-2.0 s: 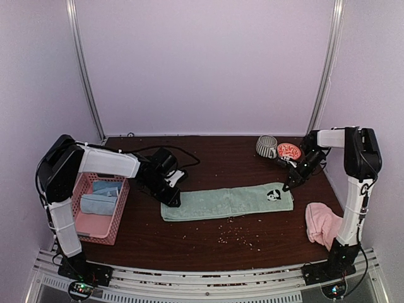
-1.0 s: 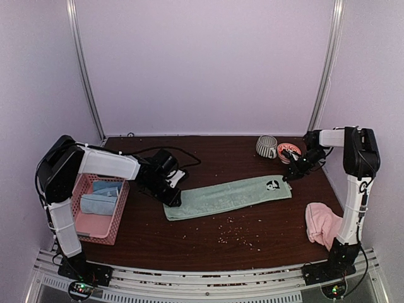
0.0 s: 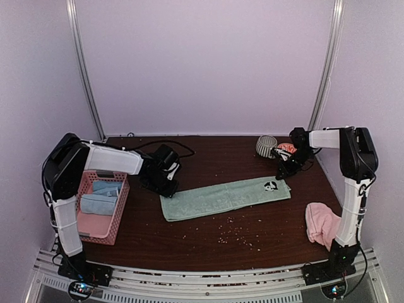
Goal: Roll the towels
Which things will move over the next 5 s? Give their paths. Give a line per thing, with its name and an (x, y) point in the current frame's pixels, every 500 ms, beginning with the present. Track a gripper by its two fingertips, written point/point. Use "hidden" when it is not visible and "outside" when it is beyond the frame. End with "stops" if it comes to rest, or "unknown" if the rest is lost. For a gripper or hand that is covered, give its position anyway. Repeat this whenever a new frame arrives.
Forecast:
green panda towel: (225, 198) (227, 198) (228, 197) (228, 197) (228, 197) (234, 195) (251, 190) (247, 191) (243, 191) (239, 192) (232, 194)
robot's left gripper: (170, 193)/(171, 193) (174, 199)/(175, 199) (175, 217)/(175, 217) (177, 216)/(177, 216) (177, 216)/(177, 216) (176, 212)/(178, 213) (179, 211)/(183, 213) (196, 197)/(197, 197) (198, 200)/(199, 200) (196, 200)/(196, 200) (184, 203)/(185, 203)
robot's right gripper: (277, 179)/(279, 178) (279, 171)/(281, 170) (283, 179)/(289, 178) (281, 184)/(285, 184) (280, 184)/(281, 184) (288, 179)/(288, 179) (298, 164)/(298, 164) (281, 169)/(281, 169) (267, 169)/(267, 169) (254, 171)/(254, 171) (238, 176)/(238, 176)

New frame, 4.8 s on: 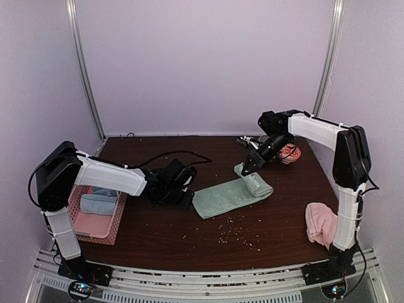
green panda towel: (235, 193) (230, 195) (228, 195) (227, 196) (225, 197) (224, 198) (224, 198) (224, 198) (224, 198) (226, 199) (229, 199)
robot's left gripper: (187, 199)/(187, 199) (185, 208)/(185, 208) (187, 209)/(187, 209) (190, 207)/(191, 208) (191, 207)/(191, 207) (191, 207)/(191, 207) (181, 210)/(181, 210) (207, 187)/(207, 187) (204, 201)/(204, 201) (198, 191)/(198, 191) (212, 190)/(212, 190)
robot's right gripper: (243, 174)/(243, 174) (230, 176)/(230, 176) (219, 183)/(219, 183) (214, 186)/(214, 186) (208, 191)/(208, 191) (202, 199)/(206, 199) (205, 195)/(209, 194) (230, 179)/(233, 178) (243, 189)/(245, 188) (250, 197)/(253, 196) (254, 170)/(257, 168)

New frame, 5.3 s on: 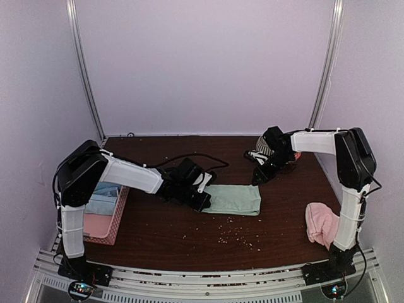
robot's left gripper: (209, 205)/(209, 205) (200, 183)/(200, 183) (233, 193)/(233, 193) (245, 223)/(245, 223) (225, 198)/(227, 200) (217, 184)/(217, 184) (229, 175)/(231, 175) (210, 148)/(219, 151) (190, 193)/(198, 198) (216, 208)/(222, 220) (231, 210)/(235, 220)
robot's right gripper: (253, 184)/(256, 182) (261, 202)/(263, 200) (271, 184)/(274, 183) (270, 183)/(272, 182) (273, 170)/(275, 169) (272, 158)/(274, 157) (273, 155)/(275, 154) (268, 182)/(269, 180) (257, 211)/(258, 208) (261, 216)/(261, 213) (270, 201)/(272, 198)

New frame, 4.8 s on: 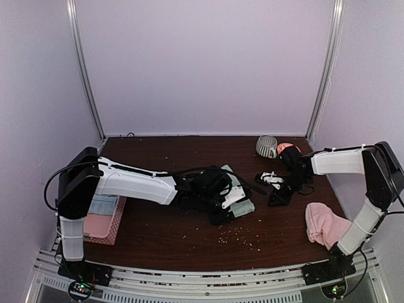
green panda towel: (228, 193) (228, 193) (227, 195) (226, 197) (225, 200) stops
robot's left gripper: (229, 207)/(234, 219) (230, 215)/(232, 220) (227, 220)/(227, 220) (223, 220)/(224, 220) (224, 225)/(224, 225) (225, 225)/(225, 225) (223, 223)/(224, 224) (197, 202)/(202, 207) (221, 204)/(225, 215) (230, 214)/(232, 224) (229, 221)/(229, 222)
robot's right gripper: (268, 205)/(270, 202) (269, 202)/(271, 199) (266, 197)/(267, 194) (259, 218)/(258, 212) (240, 226)/(238, 218) (238, 229)/(236, 221) (236, 223)/(235, 221) (234, 225)/(234, 225) (235, 221)/(235, 221) stops

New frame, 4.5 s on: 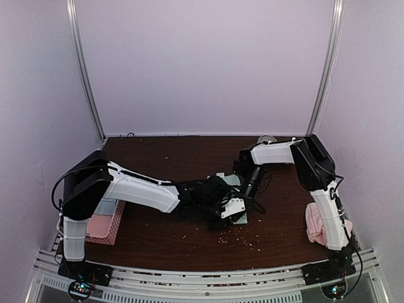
green panda towel: (227, 201) (227, 201) (227, 202) (226, 203) (224, 205) (224, 202) (224, 202) (222, 202) (219, 203) (217, 205) (219, 206)
robot's left gripper: (230, 214)/(232, 224) (229, 221)/(229, 222) (229, 223)/(229, 224) (229, 227)/(229, 227) (227, 226)/(228, 226) (230, 221)/(231, 221) (230, 221)/(230, 221) (230, 221)/(230, 221) (214, 213)/(221, 217) (180, 180)/(191, 189) (218, 217)/(219, 234)
robot's right gripper: (235, 222)/(235, 222) (234, 222)/(235, 221) (238, 199)/(240, 198) (231, 201)/(233, 199) (245, 160)/(247, 157) (260, 183)/(258, 172) (249, 218)/(247, 206) (240, 222)/(238, 215) (234, 224)/(233, 223) (228, 226)/(228, 226) (231, 230)/(232, 230)

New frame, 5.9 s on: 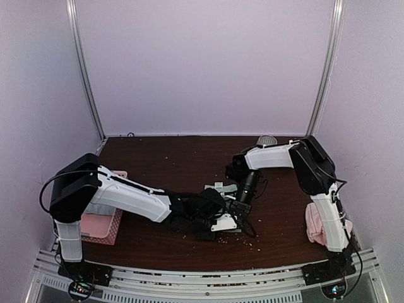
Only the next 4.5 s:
robot's left gripper: (219, 223)/(219, 231) (218, 220)/(219, 232) (225, 219)/(226, 228) (223, 225)/(223, 230) (224, 228)/(224, 230) (226, 229)/(226, 230) (225, 228)/(225, 229) (230, 220)/(230, 221) stops
robot's right gripper: (233, 229)/(233, 228) (233, 228)/(233, 228) (233, 228)/(233, 228) (233, 228)/(233, 228) (242, 218)/(242, 216) (236, 203)/(237, 202) (241, 189)/(242, 188) (257, 150)/(255, 144) (249, 220)/(246, 210) (236, 221)/(234, 211)

